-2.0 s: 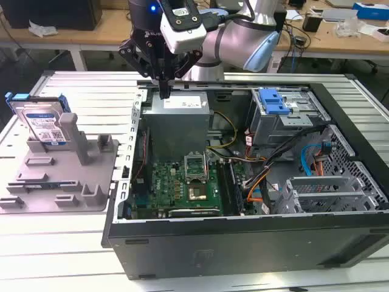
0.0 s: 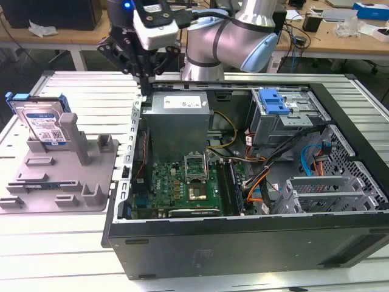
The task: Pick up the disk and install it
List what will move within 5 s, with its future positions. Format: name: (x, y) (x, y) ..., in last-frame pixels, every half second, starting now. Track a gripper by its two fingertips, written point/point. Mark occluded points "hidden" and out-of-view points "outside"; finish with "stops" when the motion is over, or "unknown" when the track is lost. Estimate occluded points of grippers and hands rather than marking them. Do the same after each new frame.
gripper: (146, 94)/(146, 94) (132, 92)/(131, 92) (121, 91)/(121, 91) (112, 90)/(111, 90) (100, 89)/(100, 89) (87, 87)/(87, 87) (76, 85)/(76, 85) (64, 84)/(64, 84) (52, 83)/(52, 83) (39, 81)/(39, 81) (35, 81)/(35, 81)

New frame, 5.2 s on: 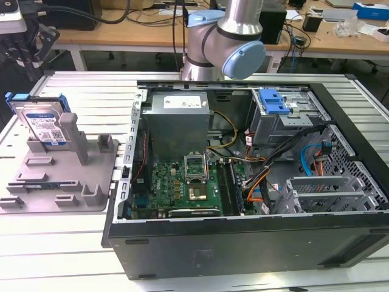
gripper: (35, 81)/(35, 81) (35, 81)/(35, 81) (35, 81)/(35, 81) (35, 81)/(34, 81) (34, 82)/(33, 82) (39, 82)/(28, 83) (43, 81)/(24, 84) (43, 81)/(24, 85) (45, 80)/(21, 86) stops

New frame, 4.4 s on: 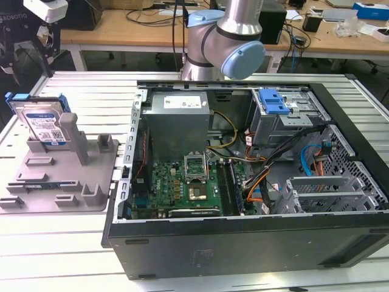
gripper: (46, 79)/(20, 87) (46, 79)/(22, 88) (46, 79)/(24, 89) (46, 79)/(27, 91) (47, 80)/(29, 92) (48, 80)/(33, 93) (49, 81)/(36, 94) (50, 81)/(39, 94) (50, 81)/(39, 94) (49, 81)/(39, 93) (45, 82)/(36, 95)

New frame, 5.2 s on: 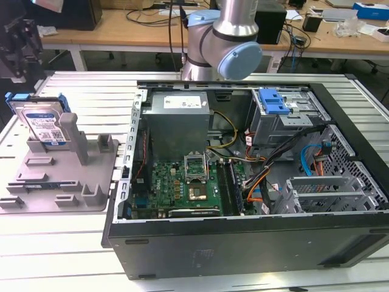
gripper: (40, 83)/(30, 96) (28, 84)/(17, 97) (25, 87)/(15, 100) (26, 90)/(16, 103) (27, 91)/(17, 104) (26, 93)/(17, 106) (25, 93)/(16, 106) (27, 95)/(17, 108) (27, 97)/(18, 110) (28, 99)/(19, 112) (29, 101)/(20, 114)

